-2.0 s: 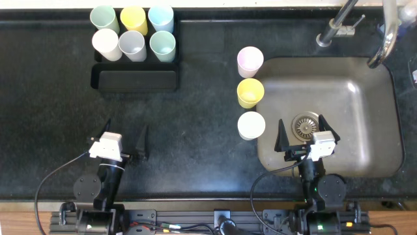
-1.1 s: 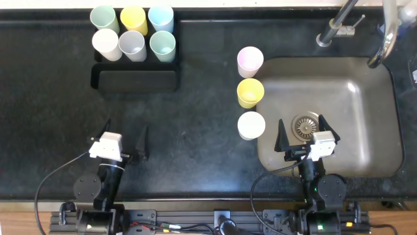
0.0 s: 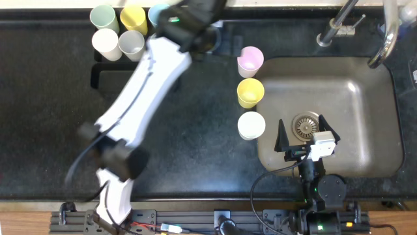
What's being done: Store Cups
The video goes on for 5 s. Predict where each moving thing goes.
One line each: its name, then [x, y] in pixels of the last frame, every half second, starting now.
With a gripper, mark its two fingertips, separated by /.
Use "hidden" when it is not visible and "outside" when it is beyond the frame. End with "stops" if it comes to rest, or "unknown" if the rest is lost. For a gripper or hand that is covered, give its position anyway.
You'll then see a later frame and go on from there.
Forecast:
pink cup: [250, 62] [250, 62] [250, 62] [245, 63] [122, 33] [97, 69] [101, 69] stops
left gripper: [240, 38]/[238, 55] [253, 44]/[244, 61] [244, 57]/[237, 64] [240, 59]/[237, 63] [113, 33]/[112, 39] [92, 70]/[90, 74] [96, 69]/[93, 74] [99, 69]/[93, 76] [156, 62]/[150, 74] [237, 60]/[229, 76] [258, 86]/[247, 100]

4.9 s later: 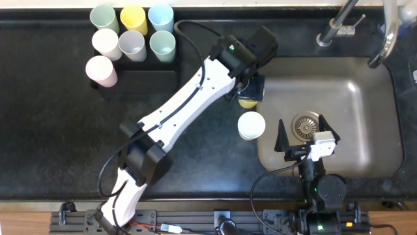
yellow cup: [250, 93] [250, 93] [194, 59] [137, 24] [122, 64] [128, 63] [131, 66] [133, 70] stops
left gripper: [259, 85]/[248, 100] [253, 93]/[242, 99] [194, 62]/[187, 68] [135, 31]/[132, 37] [119, 65]/[117, 69] [125, 63]/[123, 67] [127, 65]/[125, 69] [130, 67]/[127, 70] [131, 68]/[127, 74] [133, 70]/[128, 78] [133, 71]/[127, 80]

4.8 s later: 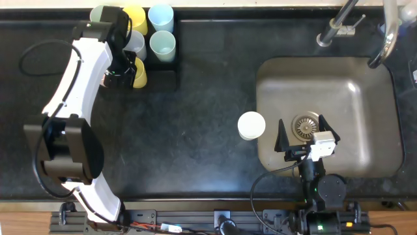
left gripper: [134, 71]/[128, 80] [133, 70]/[126, 81] [132, 68]/[124, 82] [113, 52]/[116, 64] [63, 38]/[105, 38] [84, 98]/[126, 100] [106, 116]/[141, 119] [109, 118]/[145, 122] [109, 119]/[145, 123] [180, 121]/[199, 112] [252, 124]/[253, 101]

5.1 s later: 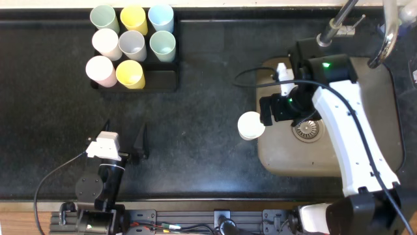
white cup: [251, 126] [251, 126] [251, 126] [251, 126] [223, 108] [194, 89] [166, 71] [167, 71] [167, 74] [167, 74] [163, 72]
left gripper: [266, 124]/[264, 99] [263, 123]/[261, 98] [260, 122]/[257, 101] [257, 122]/[253, 110] [228, 107]/[225, 95] [200, 92]/[196, 81] [171, 76]/[168, 67] [172, 76]/[169, 67] [171, 79]/[167, 70] [171, 79]/[167, 70] [171, 80]/[164, 65]

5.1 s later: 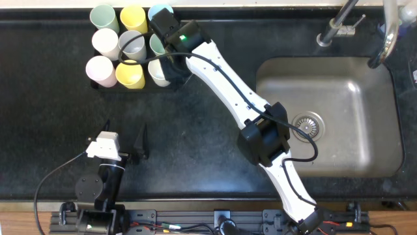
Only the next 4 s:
left gripper: [171, 80]/[164, 64] [197, 74]/[187, 48] [275, 110]/[272, 78] [287, 115]/[332, 109] [278, 119]/[318, 114] stops

